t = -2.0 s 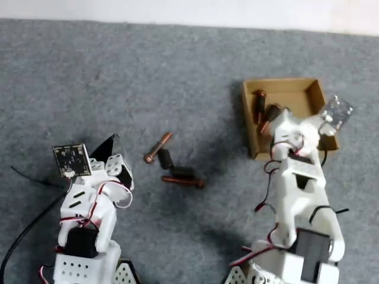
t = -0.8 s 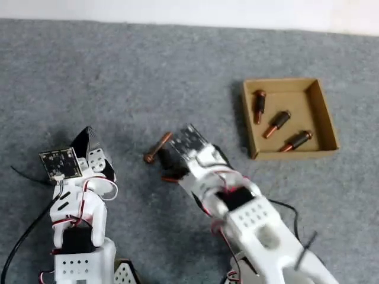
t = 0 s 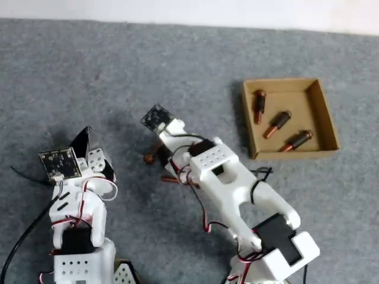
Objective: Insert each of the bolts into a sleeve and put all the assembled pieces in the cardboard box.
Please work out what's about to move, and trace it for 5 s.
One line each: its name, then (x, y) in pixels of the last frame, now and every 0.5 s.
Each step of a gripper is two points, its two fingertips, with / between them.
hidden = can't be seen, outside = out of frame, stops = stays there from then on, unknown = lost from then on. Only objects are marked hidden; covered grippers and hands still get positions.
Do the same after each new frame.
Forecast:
copper bolt: (184, 182) hidden hidden (188, 188) stops
left gripper: (88, 127)/(91, 128) (88, 127)/(91, 128) (88, 127)/(91, 128) (88, 127)/(92, 128) (90, 127)/(93, 128) (91, 127)/(95, 127) (101, 128)/(106, 129) (122, 134)/(131, 136) (136, 146)/(148, 151) (145, 146)/(159, 154) (148, 145)/(161, 155)
right gripper: (175, 173)/(186, 160) (178, 179)/(185, 165) (180, 180)/(186, 166) (183, 179)/(188, 168) (186, 175)/(193, 165) (190, 171)/(197, 163) (192, 169)/(201, 161) stops

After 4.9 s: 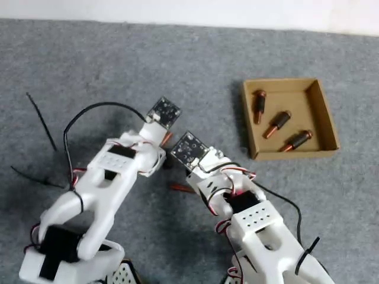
copper bolt: (158, 148) (158, 147) (158, 147) (156, 146) (155, 146) (107, 160) (99, 153) (94, 147) (94, 144) stops
left gripper: (147, 145)/(161, 155) (150, 144)/(161, 153) (153, 144)/(160, 150) (153, 143)/(159, 149) (136, 144)/(142, 149) (110, 152)/(114, 158) (95, 150)/(97, 157) (86, 147)/(93, 144) (82, 149)/(98, 131) (84, 148)/(108, 129) (88, 148)/(98, 127)

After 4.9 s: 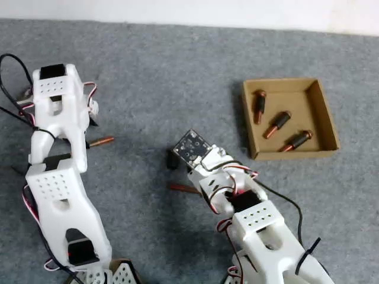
copper bolt: (94, 143) (94, 143) (93, 142) (89, 139) (71, 117) (55, 123) (61, 136) (108, 120) (145, 129) (156, 135) (168, 138)
black sleeve: hidden hidden hidden hidden (197, 152) (198, 151) (194, 147) (183, 152) stops
left gripper: (87, 148)/(98, 125) (91, 151)/(99, 131) (92, 147)/(97, 135) (87, 142)/(91, 134) (67, 120)/(72, 111) (52, 128)/(57, 119) (64, 141)/(69, 134) (111, 124)/(117, 117) (148, 132)/(153, 126) (158, 137)/(163, 133) (168, 138)/(175, 134)
right gripper: (195, 166)/(204, 157) (195, 166)/(204, 157) (195, 166)/(204, 157) (195, 165)/(204, 157) (193, 160)/(203, 152) (192, 153)/(203, 146) (187, 150)/(198, 141) (176, 156)/(187, 146) stops

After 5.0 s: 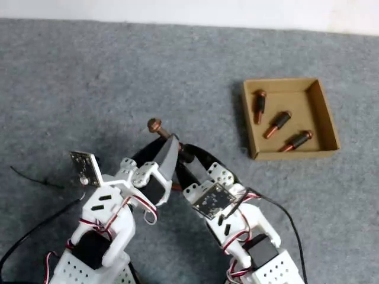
copper bolt: (168, 138) (171, 144) (184, 151) (190, 149) (212, 135) (243, 135) (279, 114) (283, 125) hidden hidden hidden
black sleeve: (184, 153) (184, 154) (185, 153) (190, 150) (212, 135) (242, 135) (279, 112) (284, 123) hidden hidden hidden
left gripper: (168, 138)/(175, 134) (171, 145)/(178, 141) (172, 153)/(204, 157) (125, 134)/(155, 117) (112, 125)/(117, 124) (107, 131)/(111, 130) (107, 131)/(111, 130) (107, 131)/(111, 130) (107, 131)/(111, 130) (102, 131)/(107, 130) (97, 131)/(101, 130)
right gripper: (178, 157)/(188, 147) (178, 159)/(188, 149) (179, 157)/(190, 147) (183, 153)/(195, 143) (204, 138)/(218, 130) (235, 135)/(249, 131) (272, 112)/(285, 114) (278, 120)/(290, 128) (273, 122)/(291, 128) (242, 131)/(260, 134) (205, 142)/(222, 142)

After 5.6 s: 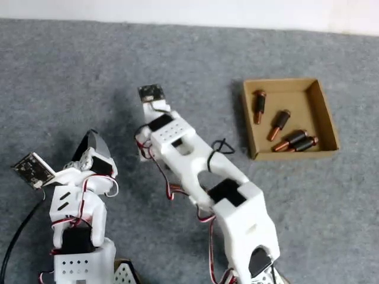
black sleeve: hidden (172, 159) (172, 159) (175, 157) (182, 150) (197, 148) (222, 153) (243, 156) (246, 152) (249, 149) (257, 148)
left gripper: (89, 131)/(94, 130) (89, 131)/(94, 130) (89, 131)/(94, 130) (89, 131)/(94, 130) (89, 131)/(94, 130) (90, 131)/(95, 130) (93, 130)/(97, 129) (102, 133)/(106, 134) (136, 152)/(137, 160) (169, 172)/(169, 186) (184, 181)/(183, 197)
right gripper: (160, 156)/(175, 151) (164, 159)/(179, 156) (165, 160)/(179, 158) (169, 158)/(181, 156) (176, 151)/(189, 149) (190, 149)/(203, 147) (215, 154)/(228, 152) (235, 157)/(249, 156) (239, 153)/(253, 152) (242, 148)/(256, 149) (250, 147)/(264, 148)

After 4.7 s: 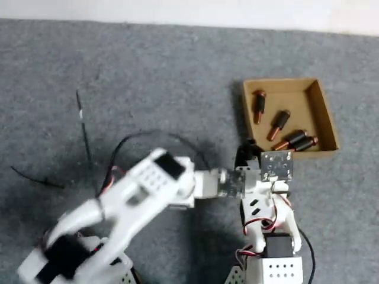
black sleeve: (250, 147) (261, 148) (272, 149) (283, 150) (284, 150) (284, 150) (285, 149) (286, 147) (286, 147) (282, 147) (264, 145)
left gripper: (182, 179)/(182, 196) (185, 181)/(184, 197) (187, 184)/(185, 198) (189, 186)/(187, 198) (188, 186)/(186, 197) (187, 187)/(186, 195) (187, 187)/(185, 194) (186, 187)/(185, 194) (179, 167)/(181, 173) (170, 148)/(176, 152) (157, 132)/(164, 135)
right gripper: (243, 147)/(257, 147) (254, 147)/(268, 149) (265, 148)/(279, 150) (275, 148)/(290, 151) (276, 148)/(291, 152) (276, 148)/(291, 152) (277, 147)/(292, 151) (278, 146)/(293, 150) (278, 146)/(293, 150) (274, 145)/(289, 149) (255, 144)/(271, 147)

